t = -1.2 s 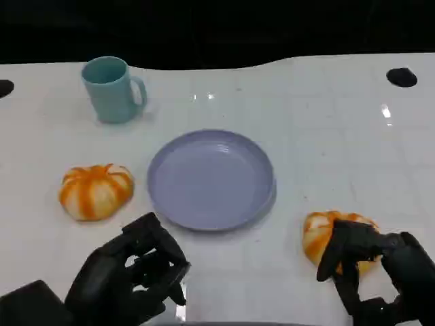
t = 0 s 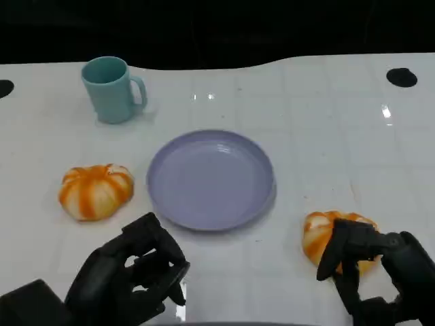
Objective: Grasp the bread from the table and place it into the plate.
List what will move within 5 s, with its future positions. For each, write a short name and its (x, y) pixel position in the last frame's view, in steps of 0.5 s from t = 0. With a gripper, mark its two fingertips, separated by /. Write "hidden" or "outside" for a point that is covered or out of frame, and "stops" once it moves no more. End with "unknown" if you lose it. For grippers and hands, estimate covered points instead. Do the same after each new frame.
orange-striped bread roll: (342, 244) (342, 244) (342, 244) (342, 244) (342, 244) (340, 234) (338, 222) (336, 209) (312, 170) (262, 151) (224, 164)
left gripper: (188, 264)/(183, 304) (188, 264)/(183, 304) (189, 264)/(184, 303) (193, 264)/(187, 303) (196, 264)/(189, 304) (197, 265)/(190, 305) (197, 266)/(191, 306) (197, 266)/(192, 307) (197, 266)/(192, 306) (198, 268)/(193, 308) (199, 270)/(194, 310)
right gripper: (335, 273)/(319, 278) (334, 258)/(307, 226) (358, 285)/(318, 197) (365, 290)/(316, 201) (353, 284)/(313, 215) (344, 269)/(314, 214) (336, 253)/(315, 210) (331, 239)/(316, 203) (307, 203)/(295, 166) (260, 184)/(246, 145) (233, 177)/(216, 133)

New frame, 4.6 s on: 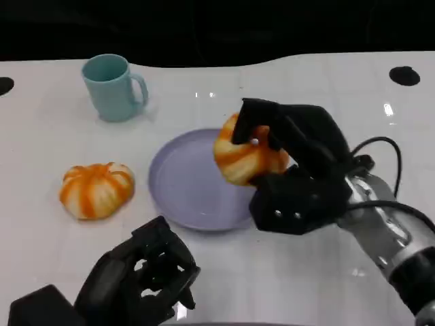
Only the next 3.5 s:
orange-striped bread roll: (251, 149) (218, 168) (198, 181) (198, 184) stops
left gripper: (198, 268)/(193, 308) (199, 270)/(194, 310) (200, 271)/(195, 311) (200, 271)/(195, 310) (200, 270)/(196, 309) (199, 268)/(195, 307) (195, 268)/(190, 308) (189, 269)/(184, 308)
right gripper: (249, 181)/(235, 142) (229, 176)/(212, 130) (223, 178)/(204, 129) (240, 192)/(221, 143) (266, 212)/(246, 176) (320, 254)/(300, 256) (336, 272)/(317, 277) (335, 274)/(317, 280)

